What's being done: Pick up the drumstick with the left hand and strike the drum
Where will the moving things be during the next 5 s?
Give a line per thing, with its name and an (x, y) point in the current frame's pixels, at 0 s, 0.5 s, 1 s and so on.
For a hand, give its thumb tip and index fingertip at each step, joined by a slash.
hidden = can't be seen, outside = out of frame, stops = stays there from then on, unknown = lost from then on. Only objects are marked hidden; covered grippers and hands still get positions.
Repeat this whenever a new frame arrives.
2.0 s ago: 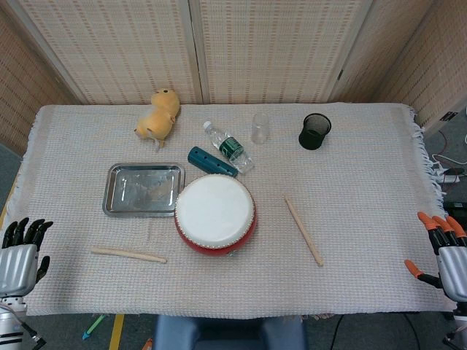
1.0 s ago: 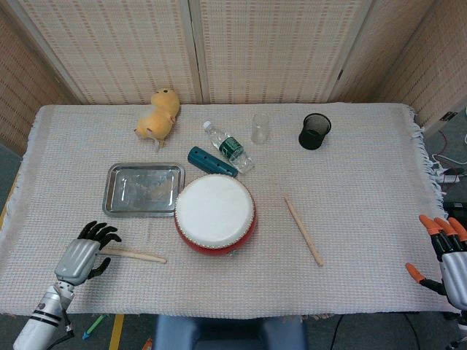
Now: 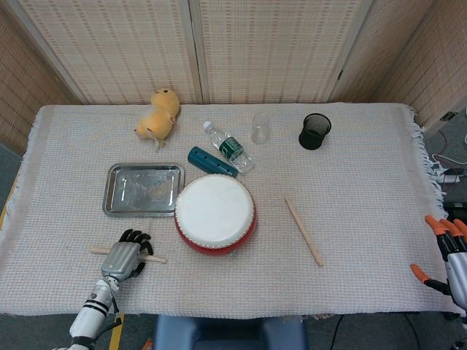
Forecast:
wooden drumstick: (128, 254) (128, 254) (134, 249) (126, 244) (115, 241) (112, 238) (106, 238) (117, 244) (122, 243) (129, 247) (133, 251)
left robot hand: (143, 263)/(152, 253) (144, 261)/(151, 252) (144, 260)/(150, 253) (136, 253)/(141, 244) (118, 244)/(125, 232) (93, 236)/(103, 227) (93, 235)/(109, 217) (111, 242)/(120, 221) (131, 244)/(136, 227) (144, 255)/(146, 236) (153, 263)/(151, 248)

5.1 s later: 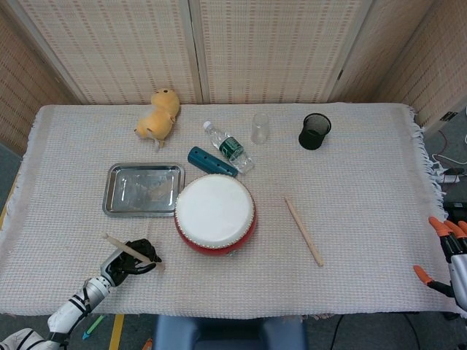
wooden drumstick: (134, 252) (136, 259) (139, 266) (145, 270) (147, 270) (155, 261) (152, 253) (145, 231) (149, 207) (167, 209) (170, 206)
left robot hand: (155, 265)/(153, 250) (162, 270)/(156, 258) (169, 278)/(160, 267) (175, 283)/(165, 273) (178, 287)/(167, 277) (177, 281)/(165, 277) (169, 268)/(158, 271) (153, 247)/(147, 246) (135, 221)/(138, 208) (153, 217)/(155, 206) (151, 215)/(156, 204)

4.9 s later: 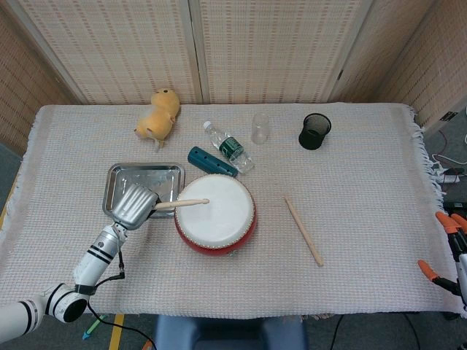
wooden drumstick: (170, 205) (171, 209) (170, 209) (173, 204) (173, 206) (175, 208) (173, 209) (173, 208) (164, 198) (151, 181) (149, 184)
left robot hand: (150, 214)/(156, 203) (154, 217)/(158, 206) (154, 217)/(158, 206) (154, 213)/(160, 202) (156, 214)/(161, 203) (157, 215)/(162, 204) (156, 216)/(161, 205) (155, 215)/(160, 204) (147, 207)/(151, 196) (133, 191)/(138, 179) (132, 191)/(137, 180)

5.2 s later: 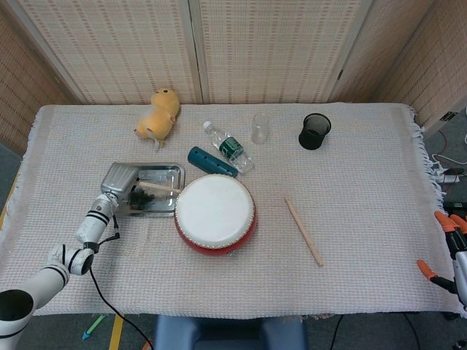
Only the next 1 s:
left robot hand: (132, 191)/(136, 180) (135, 193)/(148, 164) (128, 189)/(141, 153)

